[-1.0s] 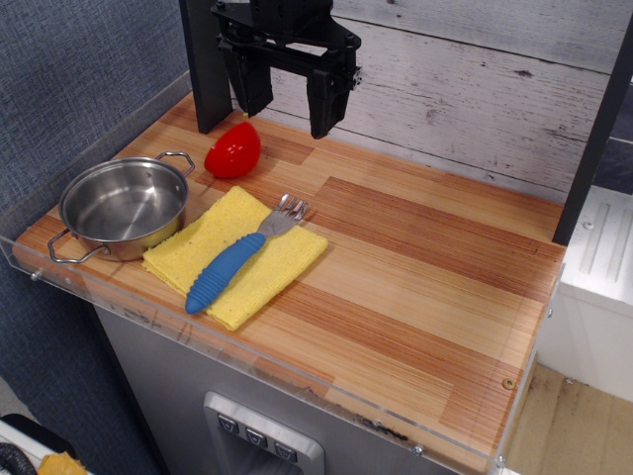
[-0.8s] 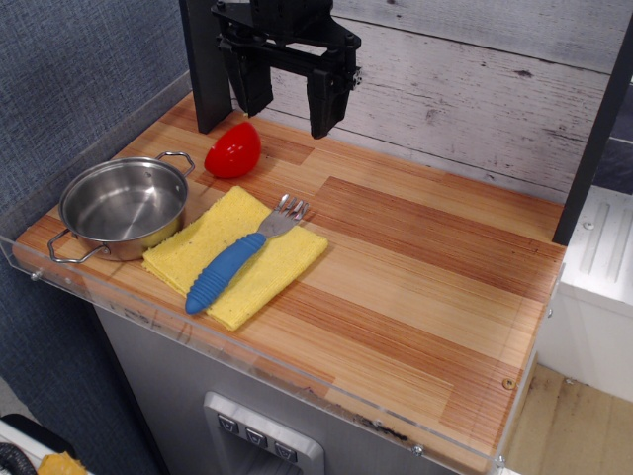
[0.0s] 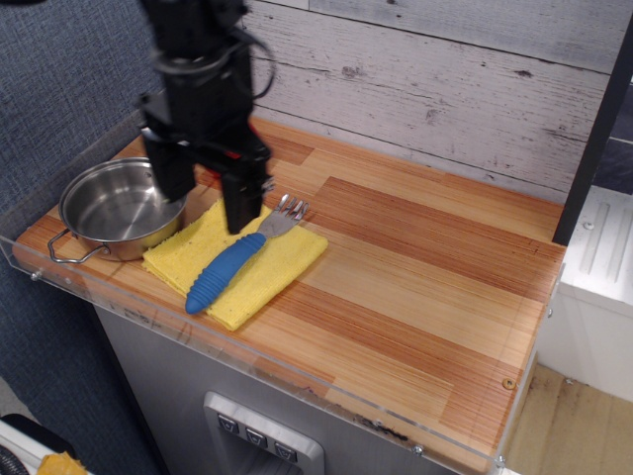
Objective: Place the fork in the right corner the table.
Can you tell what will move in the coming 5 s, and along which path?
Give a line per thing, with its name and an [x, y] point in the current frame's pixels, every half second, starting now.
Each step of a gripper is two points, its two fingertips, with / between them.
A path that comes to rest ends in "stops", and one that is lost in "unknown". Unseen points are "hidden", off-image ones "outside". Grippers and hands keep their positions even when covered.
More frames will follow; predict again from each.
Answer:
blue-handled fork: [243, 254] [243, 254] [243, 254] [243, 254] [239, 251] [232, 247] [225, 188] [356, 230] [440, 304] [465, 334] [471, 341]
black robot gripper: [175, 199]/[237, 232] [173, 225]/[234, 256] [175, 254]/[234, 282] [181, 263]/[234, 289] [196, 270]/[225, 284] [188, 266]/[220, 280] [179, 206]/[214, 222] [311, 245]/[345, 261] [393, 320]/[431, 338] [407, 349]/[464, 372] [378, 300]/[467, 333]

